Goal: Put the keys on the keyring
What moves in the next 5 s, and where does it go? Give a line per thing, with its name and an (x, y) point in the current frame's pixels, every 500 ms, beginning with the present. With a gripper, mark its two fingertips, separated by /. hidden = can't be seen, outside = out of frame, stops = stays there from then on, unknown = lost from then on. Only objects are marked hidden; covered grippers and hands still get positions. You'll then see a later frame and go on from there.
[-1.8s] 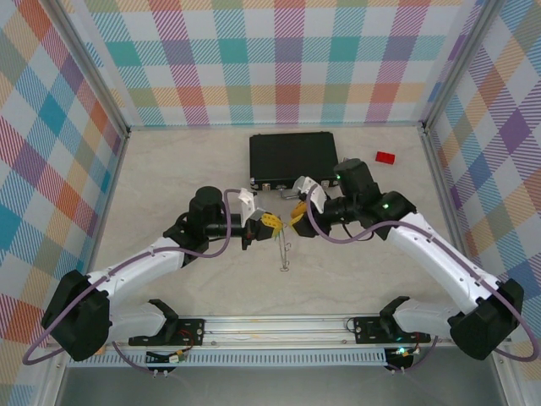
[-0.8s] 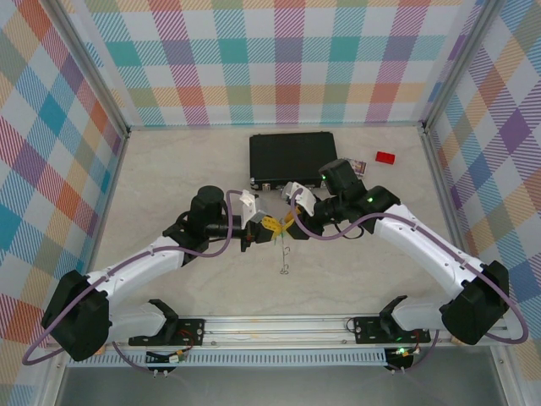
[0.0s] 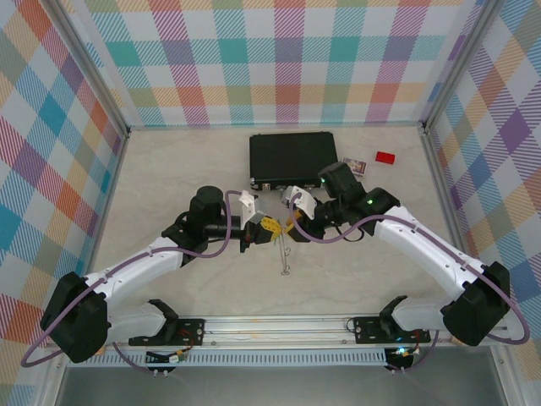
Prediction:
large flat metal keyring: (282, 248) (282, 250) (282, 250) (282, 250) (281, 253) (281, 254) (280, 230) (275, 231) (277, 229) (280, 228) (284, 229)
key with green tag: (276, 237) (276, 239) (276, 239) (276, 239) (276, 241) (275, 239) (277, 212) stops
green-headed key: (282, 232) (282, 234) (283, 236) (283, 237) (284, 239) (284, 244) (281, 220) (282, 222) (281, 218) stops
robot's left gripper: (281, 230)/(281, 230) (282, 232)/(282, 232) (282, 232)/(282, 232) (282, 232)/(282, 232) (282, 233)/(282, 233) (277, 209)/(279, 220) (272, 205)/(276, 216) (270, 204)/(274, 215) (273, 209)/(274, 211) (275, 213)/(275, 213) (277, 218)/(277, 218)
robot's right gripper: (286, 233)/(288, 226) (283, 237)/(284, 229) (283, 237)/(283, 230) (284, 237)/(284, 234) (285, 236)/(285, 236) (282, 235)/(282, 235) (280, 218)/(280, 218) (281, 208)/(281, 208) stops

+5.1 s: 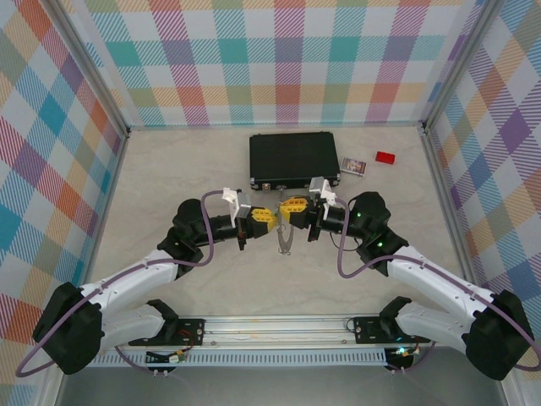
large flat metal keyring: (285, 229) (278, 226) (276, 227) (276, 229) (276, 231) (276, 233) (283, 237) (282, 243) (279, 247) (276, 252) (277, 253)
key with green tag: (275, 214) (276, 207) (275, 213) (275, 215) (275, 218) (275, 220) (276, 226) (275, 233) (274, 237) stops
green-headed key: (283, 217) (281, 212) (280, 214) (280, 216) (279, 217) (279, 219) (280, 223) (282, 229) (284, 234) stops
robot's left gripper: (277, 219)/(277, 219) (269, 208)/(272, 216) (262, 197)/(266, 206) (272, 202)/(275, 210) (277, 206)/(278, 210) (278, 208)/(278, 208) (279, 215)/(279, 215) (280, 224)/(280, 224) (280, 228)/(280, 228) stops
robot's right gripper: (281, 207)/(281, 207) (283, 204)/(283, 204) (282, 206)/(282, 206) (278, 214)/(278, 213) (278, 213)/(278, 213) (279, 215)/(280, 210) (289, 215)/(292, 208) (289, 229)/(291, 221) (286, 234)/(288, 225) (281, 238)/(282, 230) (282, 236)/(282, 236)

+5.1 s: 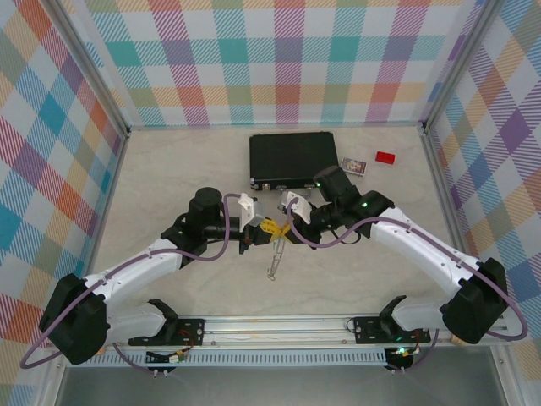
large flat metal keyring: (277, 253) (281, 251) (282, 245) (282, 236) (283, 230) (283, 232) (286, 234) (291, 233) (283, 233) (279, 234) (283, 236)
key with green tag: (276, 239) (277, 236) (278, 229) (279, 221) (278, 215) (278, 215) (278, 217) (279, 218) stops
green-headed key: (282, 237) (282, 236) (283, 231) (284, 223) stops
robot's left gripper: (281, 232)/(281, 232) (276, 213)/(279, 224) (271, 211)/(274, 223) (275, 212)/(279, 224) (279, 210)/(283, 224) (280, 215)/(281, 218) (282, 219)/(282, 219) (286, 223)/(286, 224) (279, 218)/(280, 225) (268, 205)/(272, 217) (280, 207)/(282, 215)
robot's right gripper: (282, 236)/(282, 236) (282, 235)/(282, 235) (286, 222)/(286, 222) (285, 212)/(285, 212) stops

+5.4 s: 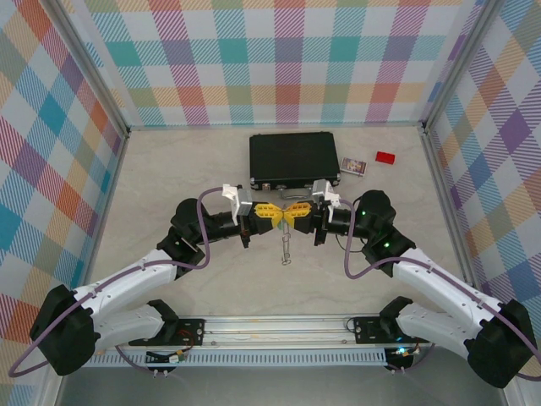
large flat metal keyring: (286, 237) (283, 238) (281, 240) (281, 243) (280, 245) (280, 246) (280, 246) (281, 245) (281, 243) stops
robot's left gripper: (282, 213)/(282, 213) (282, 214)/(282, 214) (282, 220)/(282, 220) (281, 225)/(281, 225) (281, 226)/(281, 226) (281, 227)/(281, 227) (281, 224)/(282, 228) (271, 209)/(275, 221) (275, 218)/(277, 227) stops
robot's right gripper: (284, 214)/(284, 214) (287, 217)/(291, 207) (294, 219)/(298, 208) (293, 229)/(296, 218) (285, 233)/(288, 224) (284, 233)/(286, 227) (284, 230)/(284, 230) (286, 227)/(286, 227) stops

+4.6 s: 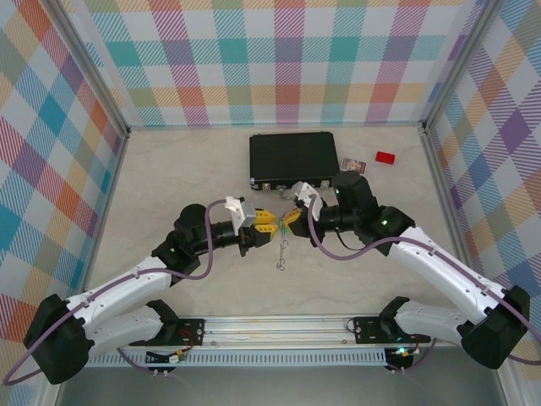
robot's left gripper: (275, 219)/(278, 227) (276, 219)/(279, 227) (281, 222)/(282, 226) (283, 227)/(283, 227) (286, 231)/(286, 232) (282, 221)/(285, 232) stops

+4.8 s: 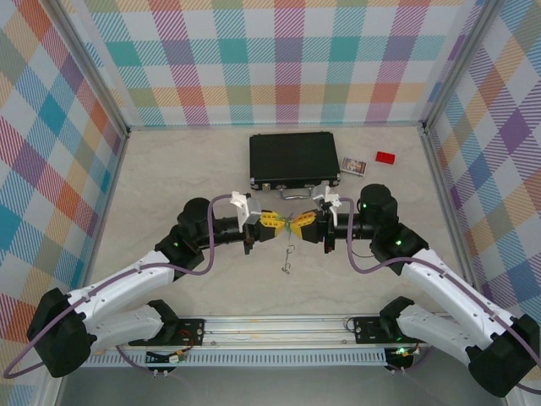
large flat metal keyring: (289, 244) (289, 239) (289, 235) (296, 221) (321, 207) (334, 208) (332, 217) (328, 225) (322, 233) (312, 236) (308, 238)
key with green tag: (283, 221) (284, 217) (284, 214) (285, 227) (309, 227) (324, 221) (325, 218) (321, 217) (310, 220) (308, 217) (304, 215)
green-headed key: (288, 227) (287, 222) (287, 218) (284, 231) (306, 232) (323, 227) (324, 225) (321, 224) (313, 226) stops
robot's left gripper: (285, 223)/(285, 223) (284, 223)/(284, 223) (285, 215)/(285, 215) (296, 207)/(296, 207) (320, 196)/(320, 196) (346, 204)/(346, 204) (332, 209)/(332, 209) (319, 210)/(319, 210) (305, 224)/(305, 224) (287, 233)/(288, 233) (276, 240)/(276, 241)
robot's right gripper: (292, 226)/(292, 226) (292, 227)/(292, 227) (296, 232)/(303, 216) (313, 224)/(335, 204) (337, 218)/(366, 206) (347, 213)/(378, 206) (344, 214)/(374, 206) (342, 214)/(372, 206) stops

